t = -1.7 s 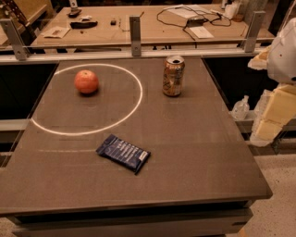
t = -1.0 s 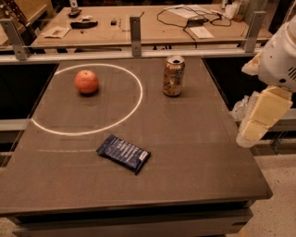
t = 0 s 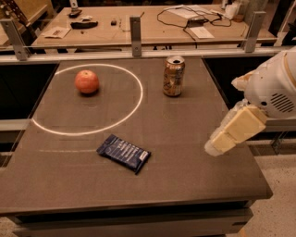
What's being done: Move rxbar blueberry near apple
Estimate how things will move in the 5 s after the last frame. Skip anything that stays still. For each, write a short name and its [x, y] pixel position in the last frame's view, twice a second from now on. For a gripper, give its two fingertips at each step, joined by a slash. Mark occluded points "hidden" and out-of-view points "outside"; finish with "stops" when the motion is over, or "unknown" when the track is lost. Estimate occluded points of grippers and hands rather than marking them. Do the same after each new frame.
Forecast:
white gripper with yellow fingers: [210, 150]/[233, 83] [195, 152]/[222, 89] [185, 156]/[216, 94] [171, 166]/[204, 101] [142, 186]/[179, 115] [124, 188]/[164, 121] [106, 189]/[149, 126] [100, 193]/[142, 131] [102, 192]/[141, 133] [106, 191]/[142, 135] [111, 178]/[134, 143]

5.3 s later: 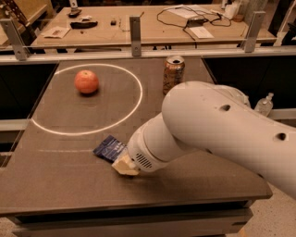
dark blue rxbar snack bar: [120, 155] [118, 154] [110, 149] [107, 146] [105, 138] [101, 114] [102, 99] [98, 95] [95, 94] [92, 94] [92, 101]
white gripper with yellow fingers: [116, 164]/[126, 150] [114, 162]/[124, 148] [108, 156]/[117, 141] [106, 153]/[115, 137] [103, 146]/[111, 130] [99, 121]/[108, 109] [99, 105]/[108, 94] [96, 101]/[105, 90] [93, 100]/[102, 89] [91, 99]/[99, 88] [90, 104]/[99, 91]

